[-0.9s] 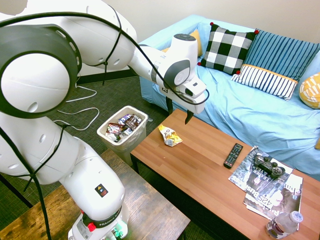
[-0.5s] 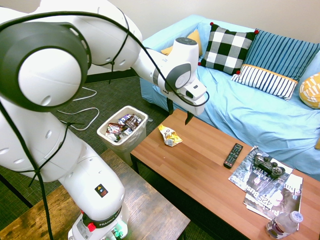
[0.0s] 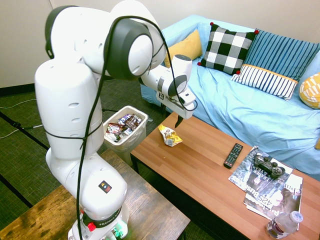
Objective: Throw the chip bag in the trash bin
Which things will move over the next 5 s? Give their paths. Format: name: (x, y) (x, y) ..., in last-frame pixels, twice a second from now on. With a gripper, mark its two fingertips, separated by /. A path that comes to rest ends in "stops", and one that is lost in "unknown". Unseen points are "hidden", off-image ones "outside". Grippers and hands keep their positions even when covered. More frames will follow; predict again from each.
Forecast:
crumpled yellow chip bag: (170, 136) (170, 136) (170, 136) (170, 136) (170, 136) (168, 132) (163, 124) (158, 115) (143, 114) (126, 114) (122, 121)
gripper: (176, 126)/(165, 117) (175, 132)/(166, 123) (175, 136)/(166, 128) (176, 137)/(167, 128) (176, 135)/(168, 128) (172, 135)/(168, 131) (170, 133)/(170, 132) (164, 115)/(164, 115) (137, 104)/(137, 104) (126, 109)/(126, 109) (123, 111)/(123, 111)

